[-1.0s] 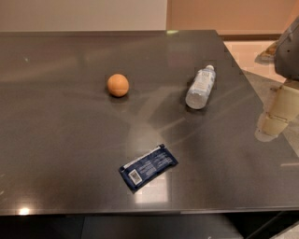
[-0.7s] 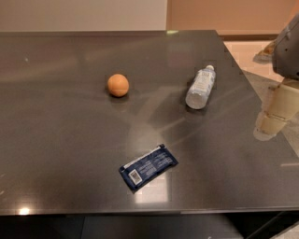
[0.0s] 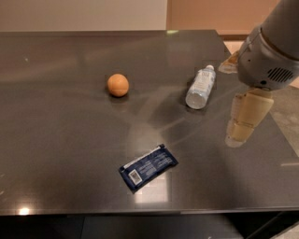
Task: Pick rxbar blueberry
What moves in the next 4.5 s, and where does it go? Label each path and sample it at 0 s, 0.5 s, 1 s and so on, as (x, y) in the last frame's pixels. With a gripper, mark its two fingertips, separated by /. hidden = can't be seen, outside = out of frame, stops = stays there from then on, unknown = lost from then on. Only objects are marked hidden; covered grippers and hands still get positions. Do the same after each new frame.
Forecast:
blue snack bar: (148, 168) (148, 168) (148, 168) (148, 168) (148, 168) (148, 166) (147, 161) (147, 152) (148, 143) (150, 122)
robot gripper: (233, 143)/(221, 69) (209, 158)/(192, 83) (188, 176)/(167, 101) (175, 183)/(153, 114) (165, 183)/(145, 123) (158, 179)/(142, 132) (153, 168)/(142, 141) (152, 159)/(145, 139) (153, 150)/(146, 130) (156, 129)/(149, 110)

